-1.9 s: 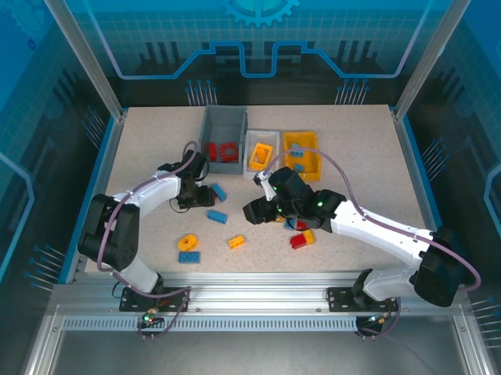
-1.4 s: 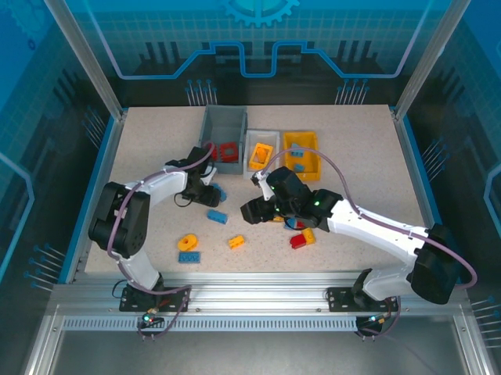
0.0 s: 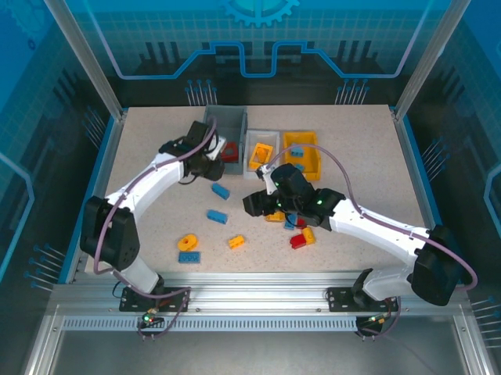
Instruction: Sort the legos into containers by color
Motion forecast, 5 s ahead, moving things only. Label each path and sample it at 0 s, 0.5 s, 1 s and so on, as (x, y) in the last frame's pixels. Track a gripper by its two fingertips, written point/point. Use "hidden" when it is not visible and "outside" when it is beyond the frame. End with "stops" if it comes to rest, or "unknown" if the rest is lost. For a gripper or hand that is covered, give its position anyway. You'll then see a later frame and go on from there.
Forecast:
narrow blue lego: (220, 191) (220, 191) (220, 191) (220, 191) (220, 191) (226, 189) (260, 174) (301, 154) hidden hidden (308, 165)
robot's left gripper: (210, 168)/(218, 172) (219, 140)/(227, 141) (214, 137)/(228, 136) (210, 132)/(226, 129) (182, 190)/(197, 181) (177, 216)/(190, 206) (199, 206)/(212, 198) (263, 189)/(280, 190) (269, 191)/(287, 194) (230, 206)/(249, 205) (177, 242)/(202, 233)
robot's right gripper: (246, 201)/(261, 194) (240, 177)/(256, 172) (238, 182)/(253, 177) (232, 202)/(247, 195) (217, 201)/(230, 191) (219, 193)/(224, 190) (256, 166)/(262, 163) (306, 154)/(312, 154) (302, 156)/(313, 156) (286, 147)/(300, 145) (252, 207)/(267, 199)

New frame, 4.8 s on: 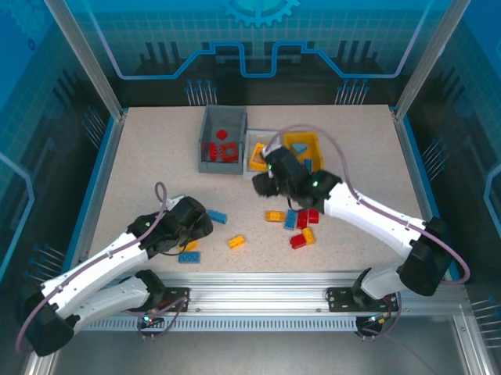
round yellow lego: (187, 242) hidden hidden hidden hidden hidden (261, 158) (261, 156) (262, 163) stops
robot's left gripper: (185, 231)/(206, 223) (171, 250)/(198, 238) (179, 247)/(200, 235) (186, 243)/(200, 234) (196, 220)/(211, 213) (240, 168)/(255, 164) (259, 139)/(273, 138) (253, 140)/(271, 138) (254, 131)/(271, 129) (238, 148)/(256, 144) (177, 208)/(195, 199)
robot's right gripper: (259, 178)/(275, 173) (243, 216)/(257, 207) (238, 218)/(253, 210) (239, 216)/(254, 208) (254, 203)/(269, 196) (286, 170)/(301, 171) (278, 161)/(293, 162) (277, 163)/(292, 164) (278, 176)/(293, 176) (264, 188)/(280, 184) (218, 218)/(232, 203)

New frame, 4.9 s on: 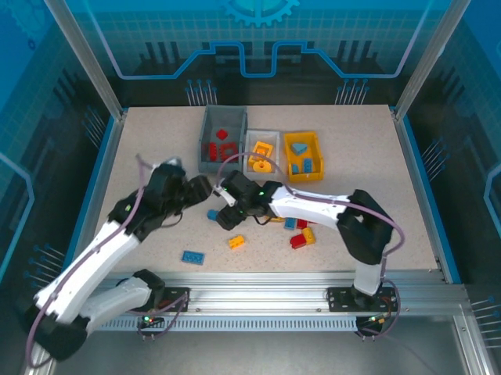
narrow blue lego: (217, 216) (217, 216) hidden hidden hidden (301, 162) stops
robot's left gripper: (187, 192)/(206, 184) (165, 234)/(181, 222) (185, 230)/(200, 220) (248, 192)/(265, 187) (267, 183)/(284, 180) (268, 196)/(286, 195) (281, 227)/(298, 237) (284, 236)/(297, 254) (297, 237)/(302, 244) (285, 231)/(290, 238) (231, 154)/(239, 155)
robot's right gripper: (223, 219)/(238, 204) (217, 222)/(224, 213) (228, 216)/(231, 211) (300, 160)/(305, 159) (298, 160)/(307, 159) (302, 150)/(315, 149) (319, 196)/(335, 197) (325, 207)/(343, 210) (328, 206)/(345, 209) (326, 203)/(341, 205) (259, 200)/(273, 193)

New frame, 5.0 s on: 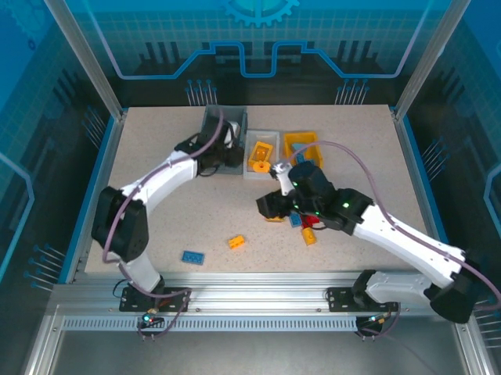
small yellow lego: (236, 241) (236, 241) (236, 241) (236, 241) (236, 241) hidden hidden hidden hidden hidden (263, 154)
robot's left gripper: (232, 155)/(240, 156) (222, 131)/(229, 130) (221, 135)/(234, 132) (211, 129)/(225, 124) (191, 201)/(204, 193) (178, 230)/(191, 220) (182, 231)/(195, 222) (207, 207)/(220, 199) (234, 182)/(249, 179) (237, 183)/(254, 181) (239, 191)/(256, 190)
robot's right gripper: (259, 201)/(274, 193) (229, 169)/(244, 163) (231, 166)/(247, 160) (238, 205)/(252, 192) (243, 248)/(250, 228) (235, 248)/(241, 231) (234, 240)/(236, 234) (258, 158)/(264, 156) (256, 147)/(263, 146) (256, 145)/(268, 144) (276, 146)/(289, 145)

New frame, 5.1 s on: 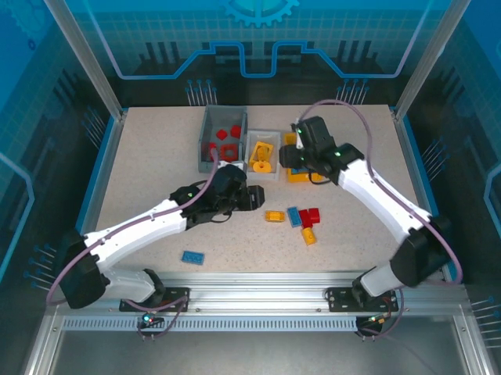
blue lego brick: (294, 216) (294, 216) (294, 216) hidden (294, 216) (293, 223) stops
curved yellow lego brick: (308, 235) (308, 235) (308, 235) (308, 235) (308, 235) (310, 242) stops
robot's left gripper: (244, 195)/(260, 195) (260, 216)/(277, 217) (268, 221)/(286, 221) (290, 229)/(308, 227) (302, 201)/(320, 201) (303, 207)/(320, 209) (305, 215)/(321, 219) (309, 211)/(318, 214) (307, 199)/(315, 202) (248, 146)/(256, 145) (212, 132)/(220, 130)
robot's right gripper: (284, 155)/(298, 154) (311, 188)/(327, 188) (316, 206)/(333, 206) (329, 207)/(347, 208) (341, 203)/(360, 205) (341, 203)/(360, 205) (343, 203)/(362, 205) (343, 203)/(362, 206) (351, 201)/(369, 203) (303, 188)/(320, 184) (258, 175)/(273, 171)

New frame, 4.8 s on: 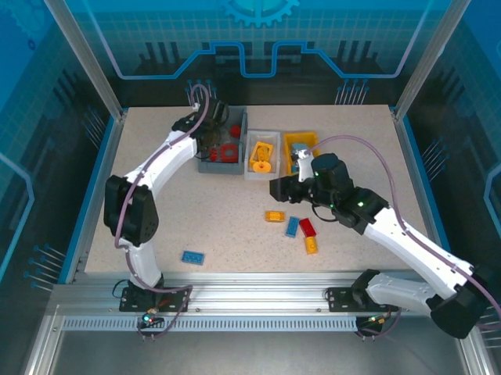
wide blue studded lego: (193, 258) (193, 258) (193, 258) (193, 258) (193, 258) (193, 258) (214, 228) (275, 169) (299, 156) stops
robot's left gripper: (214, 138)/(222, 136) (213, 132)/(221, 130) (212, 134)/(225, 133) (201, 127)/(216, 124) (150, 204)/(164, 194) (135, 235)/(148, 224) (144, 231)/(156, 221) (225, 198)/(237, 192) (267, 191)/(281, 189) (273, 199)/(288, 199) (278, 216)/(295, 217)
robot's right gripper: (271, 182)/(285, 178) (243, 165)/(258, 159) (236, 168)/(251, 162) (228, 203)/(242, 192) (201, 271)/(207, 250) (192, 265)/(196, 253) (203, 253)/(206, 246) (285, 171)/(292, 169) (296, 151)/(303, 151) (291, 151)/(302, 151) (306, 147)/(319, 147)

